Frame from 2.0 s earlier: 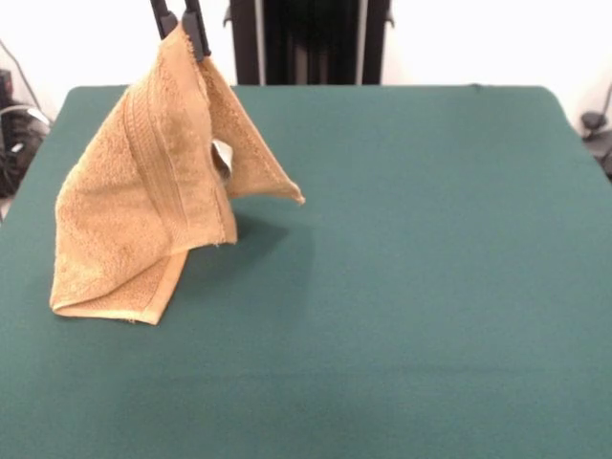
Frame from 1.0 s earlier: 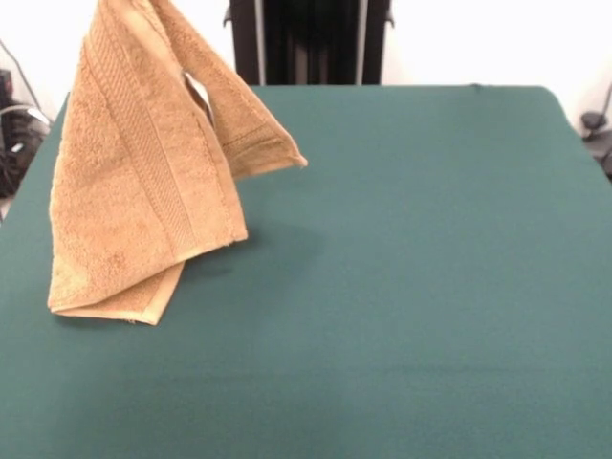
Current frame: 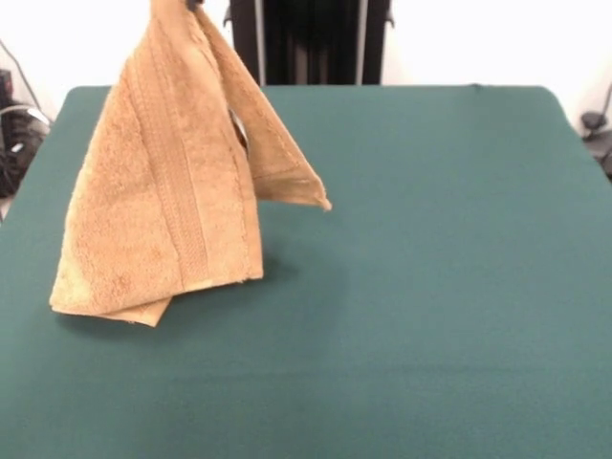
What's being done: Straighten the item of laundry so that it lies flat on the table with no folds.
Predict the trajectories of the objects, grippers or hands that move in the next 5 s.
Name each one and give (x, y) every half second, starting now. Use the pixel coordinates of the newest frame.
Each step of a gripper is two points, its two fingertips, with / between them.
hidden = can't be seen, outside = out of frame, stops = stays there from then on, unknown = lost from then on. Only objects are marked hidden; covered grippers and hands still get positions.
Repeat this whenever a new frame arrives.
orange towel: (175, 186) (201, 213) (220, 231) (223, 248) (219, 260) (229, 262) (251, 265) (275, 263) (285, 247) (298, 217) (306, 206)
red and black robot gripper: (164, 9)/(195, 8) (242, 68)/(276, 67) (288, 116)/(325, 114) (301, 165)/(341, 164) (282, 190)/(321, 190) (306, 200)/(344, 198) (367, 196)/(405, 191) (372, 142)/(412, 137) (342, 84)/(384, 81) (321, 46)/(364, 46) outside

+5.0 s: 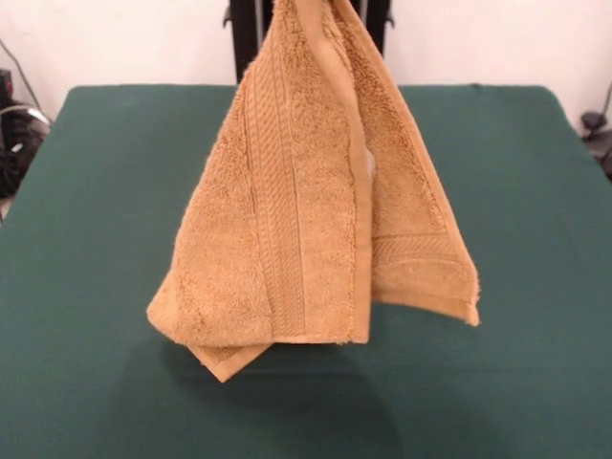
orange towel: (307, 207) (301, 202) (294, 193) (278, 165) (201, 100) (159, 57) (176, 70) (191, 89) (199, 115) (203, 123) (211, 136)

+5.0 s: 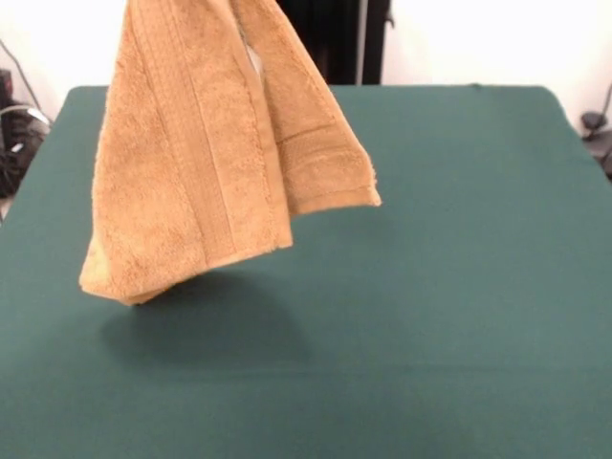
orange towel: (212, 137) (244, 174) (253, 196) (256, 184) (256, 173) (256, 170) (255, 168) (252, 162) (243, 221) (239, 236) (238, 236)
red and black robot gripper: outside outside (228, 10)/(262, 17) (244, 2)/(278, 5) outside outside outside outside outside outside outside

